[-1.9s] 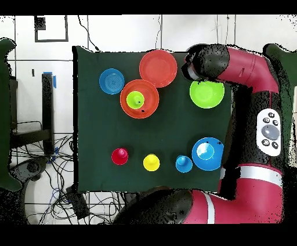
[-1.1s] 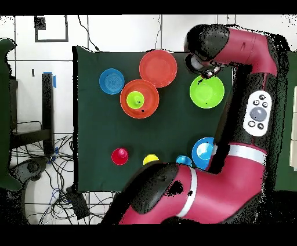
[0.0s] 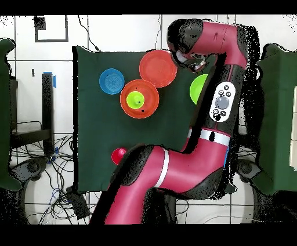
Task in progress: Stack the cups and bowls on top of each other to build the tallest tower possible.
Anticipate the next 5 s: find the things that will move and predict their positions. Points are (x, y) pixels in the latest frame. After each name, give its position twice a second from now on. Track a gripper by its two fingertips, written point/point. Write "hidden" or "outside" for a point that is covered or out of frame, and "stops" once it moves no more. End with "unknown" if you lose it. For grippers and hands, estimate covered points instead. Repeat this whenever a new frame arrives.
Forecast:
gripper: (191, 64)/(197, 71) (197, 62)/(203, 69) (203, 66)/(209, 72) (202, 65)/(207, 72) (201, 62)/(206, 69) (199, 61)/(204, 68) (191, 61)/(195, 68) (189, 62)/(194, 69) (192, 64)/(195, 68) (193, 65)/(193, 65) (192, 65)/(192, 65)

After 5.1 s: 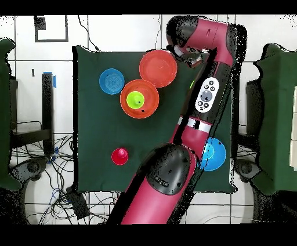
gripper: (192, 65)/(192, 65) (190, 61)/(195, 68) (191, 60)/(196, 67) (193, 56)/(198, 63) (192, 58)/(197, 65) (189, 65)/(194, 71) (189, 71)/(194, 77) (191, 76)/(196, 82) (194, 77)/(200, 82) (195, 78)/(201, 84) (197, 81)/(201, 85)

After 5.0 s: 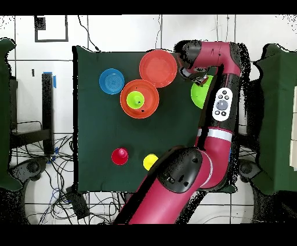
green bowl: (208, 93) (209, 94) (209, 93) (209, 85) (208, 79) (206, 77) (200, 74) (189, 71) (179, 69) (176, 67) (161, 67)
gripper: (197, 82)/(200, 84) (199, 83)/(199, 83) (199, 83)/(199, 83) (199, 73)/(199, 73) (200, 67)/(200, 67) (199, 65)/(199, 65) (194, 64)/(194, 64) (182, 61)/(182, 61) (175, 57)/(175, 57) (173, 53)/(173, 53) (157, 52)/(157, 52)

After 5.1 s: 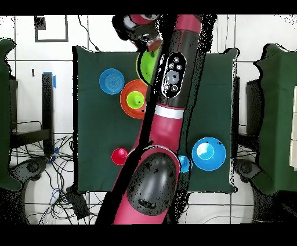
green bowl: (157, 67) (148, 71) (149, 72) (146, 74) (140, 77) (136, 82) (133, 86) (132, 89) (130, 91) (132, 92) (134, 92)
gripper: (151, 53)/(151, 53) (145, 56)/(145, 56) (147, 59)/(147, 59) (144, 61)/(144, 61) (140, 63)/(140, 63) (135, 67)/(135, 67) (136, 70)/(136, 70) (134, 74)/(134, 74) (131, 76)/(131, 76) (133, 76)/(133, 76) (135, 77)/(135, 77)

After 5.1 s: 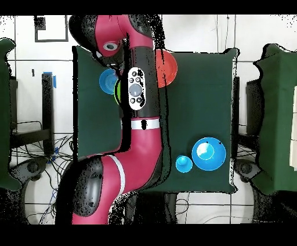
green bowl: (134, 92) (131, 94) (129, 96) (130, 96) (132, 96) (134, 96) (135, 95) (137, 97) (137, 98) (140, 98) (146, 94)
gripper: (136, 77)/(136, 77) (133, 80)/(133, 80) (131, 82)/(131, 82) (131, 81)/(131, 81) (134, 81)/(134, 81) (136, 81)/(136, 81) (136, 80)/(136, 80) (136, 83)/(136, 83) (137, 84)/(137, 84) (138, 85)/(138, 85) (138, 83)/(140, 91)

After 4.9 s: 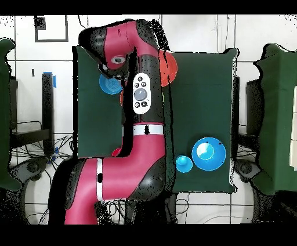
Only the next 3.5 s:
green bowl: (145, 95) (148, 91) (148, 91) (146, 92) (137, 98) (136, 99) (130, 101) (119, 105)
gripper: (137, 83)/(139, 90) (137, 85)/(139, 92) (137, 84)/(138, 92) (137, 87)/(137, 87) (138, 87)/(138, 87) (137, 88)/(137, 88) (130, 89)/(130, 89) (118, 92)/(118, 92)

